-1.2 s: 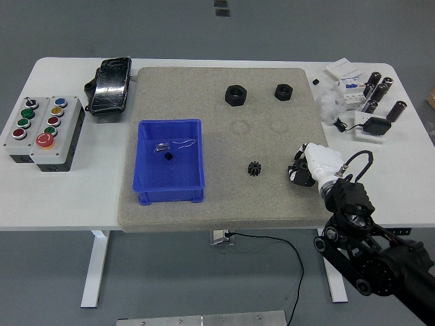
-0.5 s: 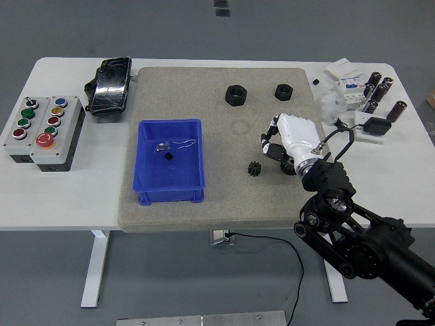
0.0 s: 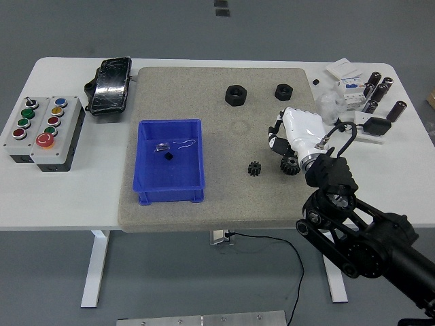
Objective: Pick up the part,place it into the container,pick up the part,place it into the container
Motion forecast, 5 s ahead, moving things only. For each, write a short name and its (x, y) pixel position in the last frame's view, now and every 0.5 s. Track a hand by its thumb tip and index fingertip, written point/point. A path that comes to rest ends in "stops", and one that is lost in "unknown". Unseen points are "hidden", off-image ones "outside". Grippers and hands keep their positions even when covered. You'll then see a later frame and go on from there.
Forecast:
large black gear: (290, 165) (290, 164) (290, 164) (281, 158) (261, 136) (197, 142) (179, 162) (173, 171) (167, 178) stops
white and black robot hand: (271, 129)/(275, 130) (270, 171)/(286, 132) (275, 177)/(292, 148) (272, 163)/(282, 146) (251, 143)/(261, 124) (189, 150)/(195, 128) (174, 167)/(179, 146) (180, 164)/(187, 136) (223, 157)/(235, 129) (242, 171)/(253, 142) (251, 173)/(254, 156)

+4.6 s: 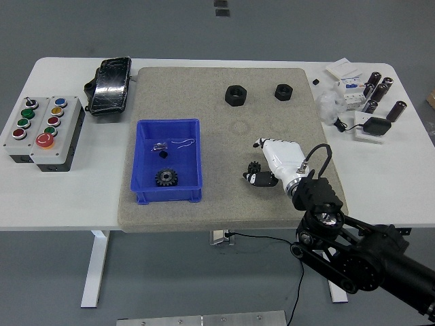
small black gear: (254, 168) (256, 167) (256, 163) (224, 153) (195, 157) (187, 165) (186, 177) stops
white and black robot hand: (243, 174)/(254, 145) (253, 173)/(254, 158) (253, 168)/(253, 154) (223, 160)/(221, 144) (195, 164)/(192, 147) (187, 170)/(182, 152) (185, 172)/(180, 150) (230, 122)/(238, 98) (293, 116)/(302, 98) (327, 113)/(335, 100) (316, 113)/(324, 101)

